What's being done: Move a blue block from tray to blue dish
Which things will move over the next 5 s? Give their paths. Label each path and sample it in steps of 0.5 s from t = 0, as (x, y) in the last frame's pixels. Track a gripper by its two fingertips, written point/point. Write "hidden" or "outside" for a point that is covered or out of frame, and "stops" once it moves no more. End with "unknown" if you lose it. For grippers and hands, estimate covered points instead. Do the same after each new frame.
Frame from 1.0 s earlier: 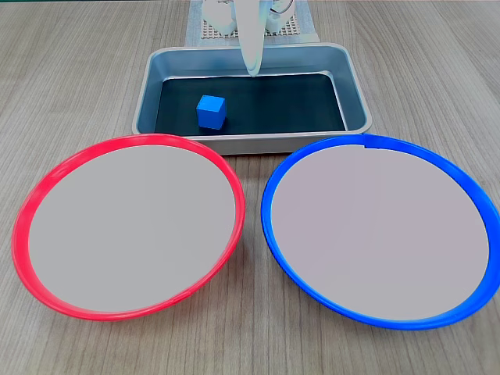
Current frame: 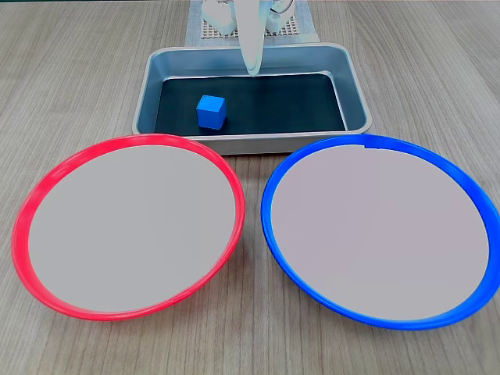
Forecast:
blue block: (212, 112) (212, 112) (212, 112) (212, 112) (212, 112) (212, 112) (208, 108) (326, 112) (432, 135) (365, 226) (352, 245)
white robot gripper: (253, 76)/(252, 70) (245, 66)/(247, 60) (215, 37)/(226, 33) (180, 23)/(195, 23) (172, 103)/(238, 93) (184, 111)/(238, 102) (191, 109)/(225, 106) (304, 123)/(349, 116) (408, 139)/(463, 131) (367, 152)/(401, 151) (320, 51)/(331, 52)

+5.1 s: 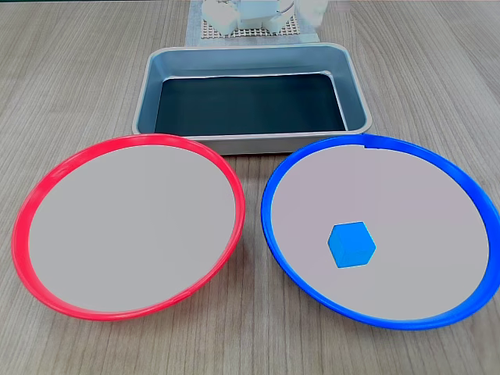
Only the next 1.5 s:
white robot gripper: (311, 25)/(317, 26) (272, 59)/(274, 55) (257, 74)/(257, 67) (258, 75)/(257, 69)

